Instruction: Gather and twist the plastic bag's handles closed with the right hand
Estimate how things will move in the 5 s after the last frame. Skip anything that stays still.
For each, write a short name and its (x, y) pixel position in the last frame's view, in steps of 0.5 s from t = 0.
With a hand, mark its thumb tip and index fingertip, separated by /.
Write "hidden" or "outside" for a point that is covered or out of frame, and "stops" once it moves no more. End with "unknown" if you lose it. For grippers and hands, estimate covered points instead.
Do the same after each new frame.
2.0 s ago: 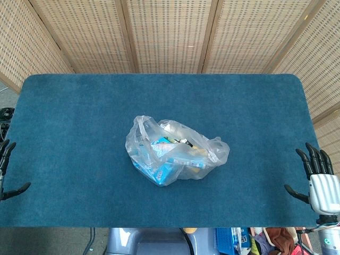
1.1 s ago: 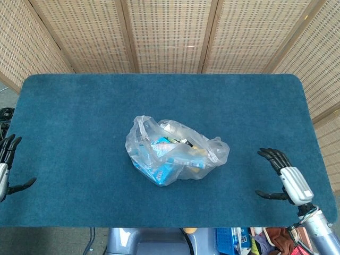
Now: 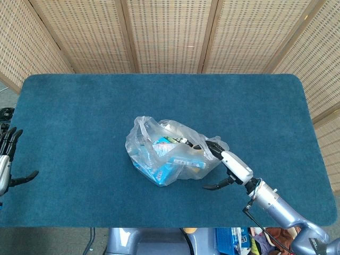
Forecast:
translucent plastic bag with groceries: (173, 151) (171, 151) (171, 150) (171, 150) (171, 151) (171, 151) (171, 151) (171, 151) (170, 151) (168, 149) (167, 148)
left robot hand: (38, 171)/(22, 130) (38, 170)/(21, 130) (37, 169)/(20, 129) (47, 161)/(34, 120) (79, 138)/(79, 99) (104, 129)/(113, 92) (130, 127)/(143, 90) (152, 126)/(166, 93) (159, 116)/(169, 98) (154, 111)/(165, 92) (156, 112)/(168, 92)
right robot hand: (203, 187)/(193, 147) (189, 179)/(179, 155) (183, 163)/(178, 158) (184, 156)/(177, 158) (186, 151)/(182, 161) (186, 151)/(181, 162) (184, 152)/(180, 163) (184, 150)/(180, 161) (185, 149)/(181, 160) (183, 143)/(178, 153) (179, 137)/(174, 145)

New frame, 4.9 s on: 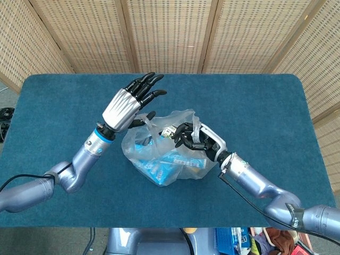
left robot hand: (155, 112)/(167, 92) (159, 112)/(171, 91) (160, 112)/(172, 92) (161, 113)/(175, 94) (160, 110)/(174, 90) (163, 111)/(176, 91) (167, 111)/(179, 90) (168, 112)/(181, 91) (169, 112)/(182, 91) (168, 115)/(180, 81) (159, 117)/(170, 75)
right robot hand: (181, 137)/(176, 147) (173, 137)/(165, 139) (170, 139)/(162, 126) (165, 141)/(158, 120) (162, 141)/(156, 120) (159, 144)/(149, 126) (158, 145)/(147, 128) (157, 143)/(146, 127) (157, 146)/(146, 130) (158, 148)/(146, 133) (160, 148)/(148, 136)

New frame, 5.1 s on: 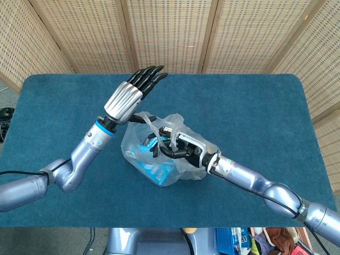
translucent plastic bag with groceries: (167, 149) (167, 149) (167, 149) (167, 149) (167, 148) (167, 148) (170, 149) (171, 149) (173, 150) (172, 152) (171, 155)
left robot hand: (156, 118)/(167, 74) (143, 126)/(155, 80) (115, 117)/(120, 69) (83, 111)/(79, 60) (75, 111)/(70, 62) (74, 114)/(69, 65) (66, 118)/(59, 71) (47, 135)/(32, 91) (30, 154)/(8, 114) (29, 158)/(6, 120) (31, 158)/(9, 120)
right robot hand: (160, 148)/(148, 137) (163, 147)/(150, 137) (161, 144)/(151, 139) (158, 139)/(150, 137) (159, 132)/(151, 130) (160, 129)/(152, 126) (161, 131)/(158, 127) (162, 133)/(158, 131) (163, 131)/(159, 132) (163, 126)/(159, 130) (164, 119)/(158, 123)

